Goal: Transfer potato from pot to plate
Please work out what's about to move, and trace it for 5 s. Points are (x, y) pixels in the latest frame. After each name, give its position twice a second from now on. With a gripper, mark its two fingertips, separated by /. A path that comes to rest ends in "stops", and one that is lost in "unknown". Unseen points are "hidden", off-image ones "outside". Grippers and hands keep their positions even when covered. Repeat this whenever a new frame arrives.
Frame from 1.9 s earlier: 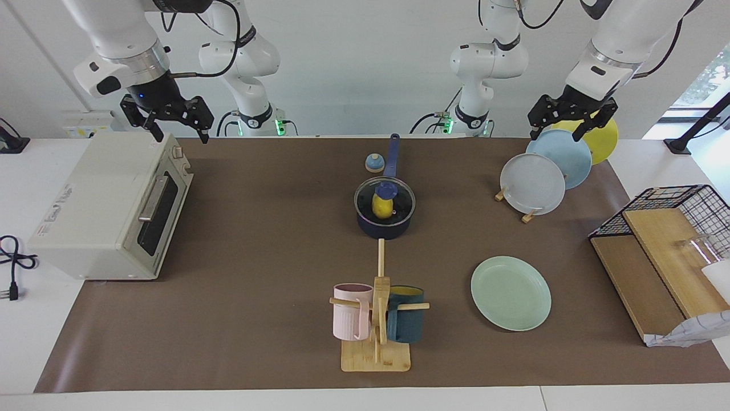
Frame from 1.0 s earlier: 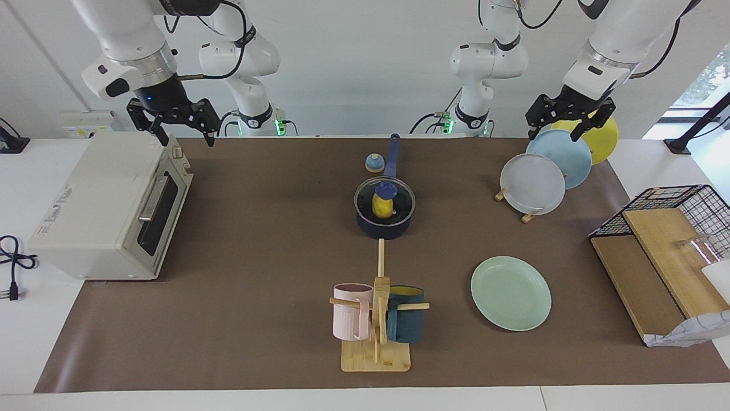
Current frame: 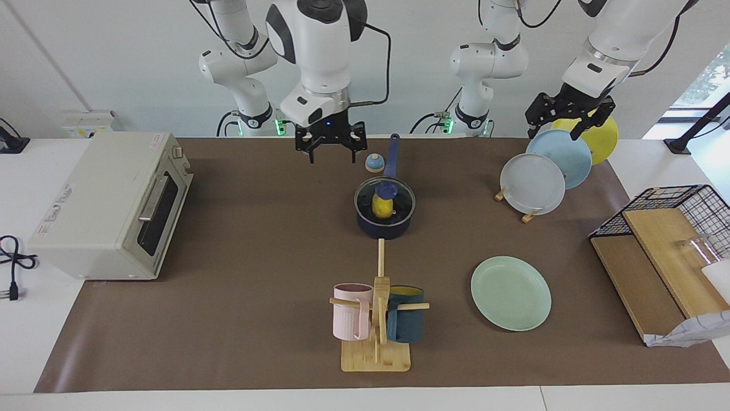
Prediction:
glass pot lid with blue knob: (384, 201) (384, 201) (384, 201) (384, 201) (384, 201) (384, 201) (384, 201) (384, 201) (376, 202) (340, 216) (286, 229)
robot's left gripper: (533, 135)/(573, 136) (533, 135)/(573, 136) (533, 135)/(573, 136) (533, 135)/(573, 136) (533, 135)/(573, 136) (533, 135)/(573, 136) (533, 135)/(573, 136) (533, 135)/(573, 136) (533, 135)/(573, 136) (527, 135)/(566, 136) (456, 148)/(492, 148)
robot's right gripper: (310, 161)/(348, 161) (361, 165)/(398, 166) (371, 175)/(405, 175) (366, 184)/(398, 183) (369, 188)/(401, 186) (370, 190)/(401, 189) (373, 194)/(399, 192) (375, 195)/(397, 194) (368, 192)/(391, 191) (307, 217)/(332, 214) (250, 225)/(275, 221)

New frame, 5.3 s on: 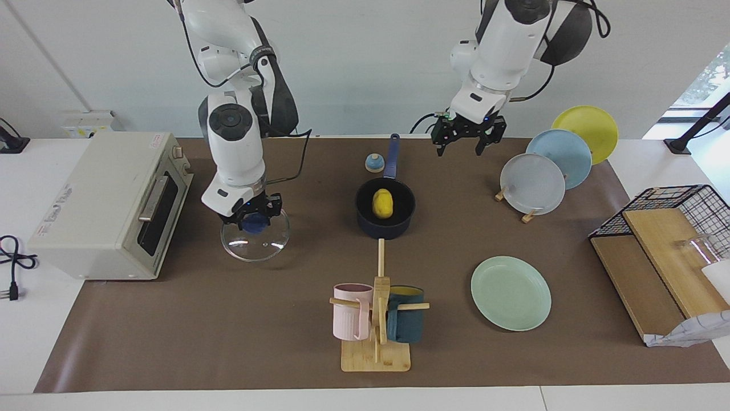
glass pot lid with blue knob: (254, 234) (241, 241) stops
yellow potato: (382, 203) (382, 203) (382, 203) (382, 203) (382, 203) (382, 204) (386, 202) (413, 197) (471, 212) (526, 267) (520, 291)
robot's left gripper: (419, 160)/(454, 160) (379, 185)/(410, 183) (374, 196)/(404, 193) (371, 202)/(400, 199) (369, 203)/(397, 200) (372, 203)/(390, 201) (374, 203)/(391, 201) (417, 194)/(437, 190) (496, 225)/(516, 221) (519, 275)/(539, 273) (511, 287)/(531, 285)
robot's right gripper: (234, 232)/(258, 227) (229, 235)/(252, 230) (230, 231)/(252, 227) (222, 230)/(255, 224) (206, 208)/(244, 202) (185, 171)/(226, 169) (167, 160)/(209, 159) (164, 159)/(207, 158) (162, 156)/(205, 156) (159, 156)/(201, 156) (154, 152)/(196, 152)

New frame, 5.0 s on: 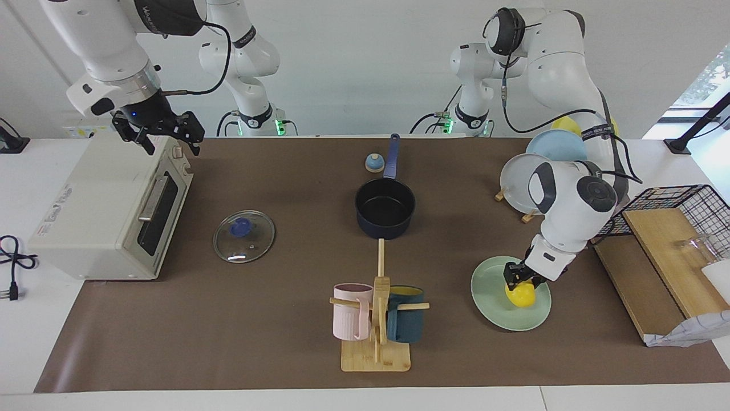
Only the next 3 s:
robot's left gripper: (511, 287)/(531, 285) (509, 282)/(542, 279) (559, 212)/(596, 208) (564, 134)/(602, 130) (553, 145)/(589, 141) stops

